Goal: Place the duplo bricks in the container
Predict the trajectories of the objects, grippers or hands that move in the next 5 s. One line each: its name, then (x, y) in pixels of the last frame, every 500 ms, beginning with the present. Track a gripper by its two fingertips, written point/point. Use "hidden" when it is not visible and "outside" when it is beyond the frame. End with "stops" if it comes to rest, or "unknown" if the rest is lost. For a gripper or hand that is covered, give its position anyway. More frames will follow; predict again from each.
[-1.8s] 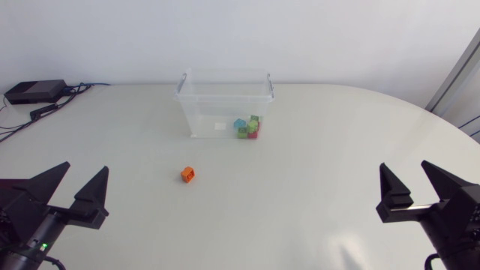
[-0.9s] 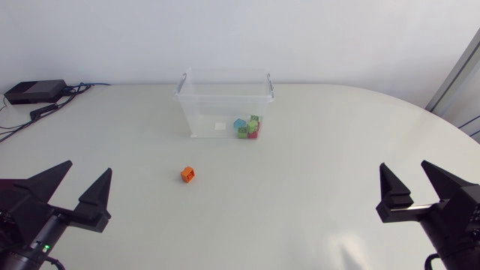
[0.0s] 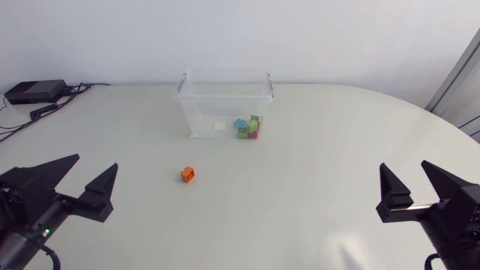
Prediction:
robot's left gripper: (82, 159)/(122, 170) (105, 146)/(139, 158) (129, 155)/(159, 169) (147, 159)/(173, 172) (159, 161)/(184, 177) (165, 162)/(189, 178) (169, 162)/(193, 178) (171, 166)/(194, 182) (173, 166)/(195, 182) stops

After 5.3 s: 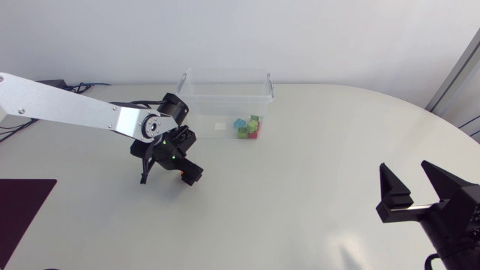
orange duplo brick: (187, 175) hidden (186, 174) (186, 173) (184, 165) (181, 145) (183, 112) (192, 101) (202, 96) (212, 94) (219, 107)
robot's left gripper: (175, 169)/(195, 184) (177, 171)/(194, 183) (182, 174)/(189, 179) (183, 175)/(188, 178) (183, 167)/(189, 171) (178, 150)/(183, 153) (180, 118)/(187, 121) (184, 80)/(191, 83) (201, 72)/(208, 74) (197, 67)/(219, 74) (166, 40)/(198, 48)

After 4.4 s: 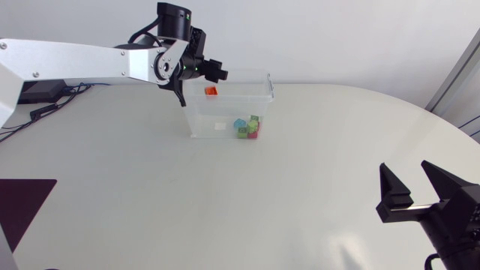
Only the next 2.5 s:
orange duplo brick: (211, 92) (218, 104) (225, 117) stops
robot's left gripper: (199, 67)/(217, 72) (180, 52)/(210, 60) (123, 48)/(161, 55) (65, 77)/(111, 83) (49, 126)/(96, 130) (57, 159)/(100, 162)

